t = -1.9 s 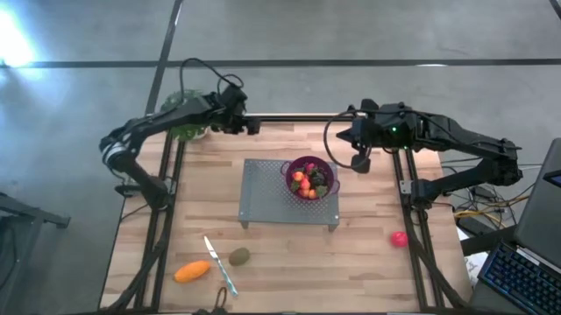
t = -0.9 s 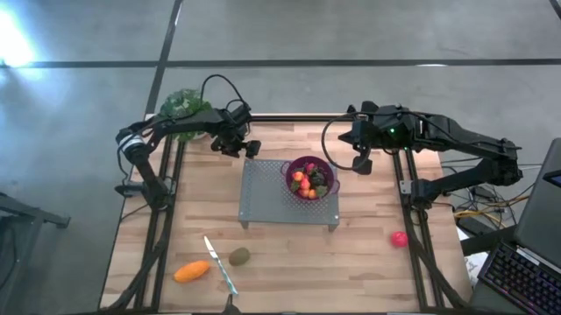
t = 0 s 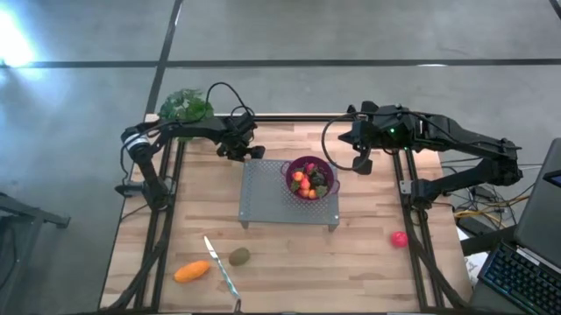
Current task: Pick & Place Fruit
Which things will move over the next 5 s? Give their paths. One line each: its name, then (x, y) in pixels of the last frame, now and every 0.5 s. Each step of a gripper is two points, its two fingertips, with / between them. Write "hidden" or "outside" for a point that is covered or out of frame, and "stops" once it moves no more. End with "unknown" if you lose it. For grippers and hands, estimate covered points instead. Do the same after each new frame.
red strawberry: hidden hidden hidden hidden hidden hidden hidden hidden hidden (253, 133) (268, 138)
robot's left gripper: (245, 161)/(258, 163) (246, 166)/(259, 168) (246, 163)/(258, 166) (249, 161)/(258, 163) (248, 165)/(257, 167) (247, 165)/(256, 167) (249, 165)/(255, 167) (249, 165)/(255, 166) (248, 154)/(254, 156) (250, 131)/(257, 134) (268, 134)/(273, 139)

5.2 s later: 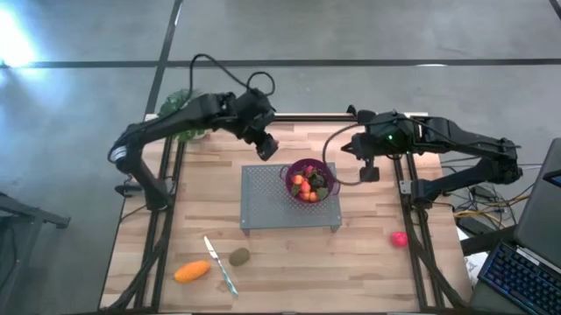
red strawberry: (273, 144) (290, 164) (296, 169) (301, 174) (305, 177) (309, 182) (311, 184) stops
robot's left gripper: (268, 138)/(273, 144) (288, 158)/(290, 166) (296, 168)/(298, 175) (302, 168)/(304, 176) (303, 172)/(305, 179) (308, 175)/(311, 183) (306, 174)/(310, 185) (296, 167)/(299, 181) (268, 191)/(269, 206) (243, 222)/(246, 238) (241, 250)/(245, 266)
robot's right gripper: (342, 149)/(342, 149) (332, 172)/(332, 172) (319, 175)/(318, 173) (317, 182)/(314, 170) (330, 161)/(330, 148) (342, 153)/(343, 142) stops

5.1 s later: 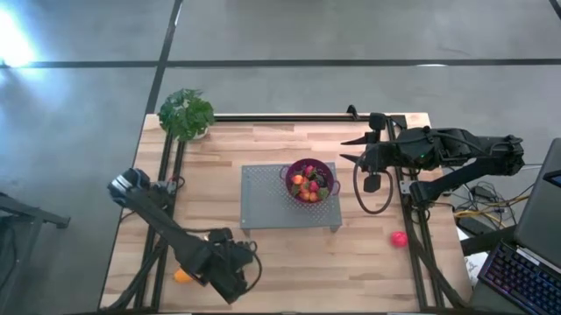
brown kiwi: hidden hidden hidden hidden hidden hidden hidden hidden hidden (268, 258) (287, 215)
robot's left gripper: (240, 254)/(244, 270) (238, 253)/(243, 268) (235, 249)/(241, 263) (234, 249)/(242, 266) (236, 247)/(244, 264) (235, 246)/(243, 263) (235, 249)/(241, 262) (227, 262)/(233, 275) (240, 265)/(243, 279) (271, 251)/(271, 268) (289, 202)/(295, 220)

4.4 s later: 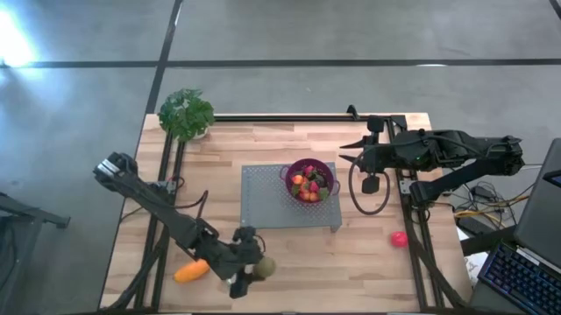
brown kiwi: (264, 267) (283, 224) (302, 180) (300, 162) (302, 164) (303, 167) stops
robot's left gripper: (267, 261)/(266, 278) (285, 211)/(290, 228) (301, 171)/(306, 188) (298, 152)/(303, 168) (299, 156)/(304, 170) (300, 159)/(305, 173) (300, 159)/(305, 176) (300, 154)/(305, 174) (289, 164)/(292, 186) (265, 211)/(265, 234) (230, 254)/(234, 276)
robot's right gripper: (340, 155)/(341, 148) (340, 156)/(341, 147) (346, 143)/(348, 135) (359, 120)/(363, 112) (356, 117)/(361, 105) (353, 119)/(359, 106) (353, 118)/(359, 107) (354, 118)/(358, 108) (353, 119)/(359, 106) (353, 120)/(359, 106) (355, 123)/(361, 110)

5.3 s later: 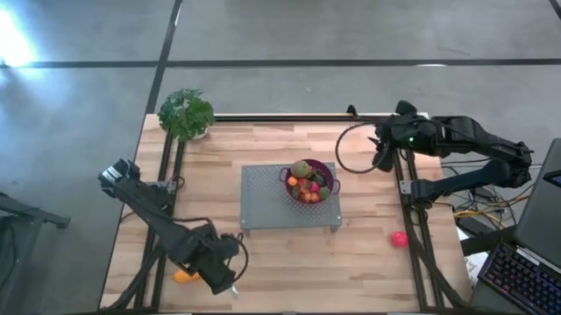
round red fruit: (400, 239) (400, 239) (400, 239) hidden hidden hidden hidden hidden hidden hidden (369, 267)
robot's left gripper: (220, 252)/(227, 272) (203, 248)/(213, 264) (198, 248)/(209, 263) (203, 250)/(213, 265) (205, 250)/(216, 264) stops
robot's right gripper: (368, 137)/(372, 126) (379, 182)/(381, 175) (400, 214)/(403, 206) (401, 236)/(406, 225) (397, 241)/(404, 226) (394, 250)/(402, 231) (393, 257)/(398, 242) (393, 258)/(397, 244) (393, 259)/(397, 245) (391, 264)/(393, 251) (374, 277)/(371, 262)

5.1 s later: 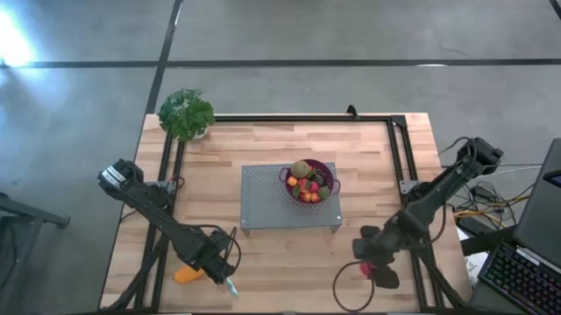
round red fruit: (369, 267) (351, 229) (333, 190) (323, 168) (323, 170) (322, 169) (319, 166) stops
robot's left gripper: (208, 251)/(218, 265) (208, 250)/(219, 265) (209, 249)/(220, 264) (209, 249)/(220, 264) (209, 249)/(220, 264) (209, 249)/(220, 264) (209, 249)/(219, 265) (204, 263)/(213, 280) (188, 270)/(198, 287) (185, 269)/(194, 284) (187, 264)/(194, 279)
robot's right gripper: (369, 279)/(365, 263) (341, 246)/(334, 229) (320, 187)/(318, 170) (319, 179)/(318, 163) (319, 180)/(318, 165) (317, 183)/(317, 165) (316, 172)/(316, 153) (346, 183)/(345, 169) (362, 181)/(361, 169) stops

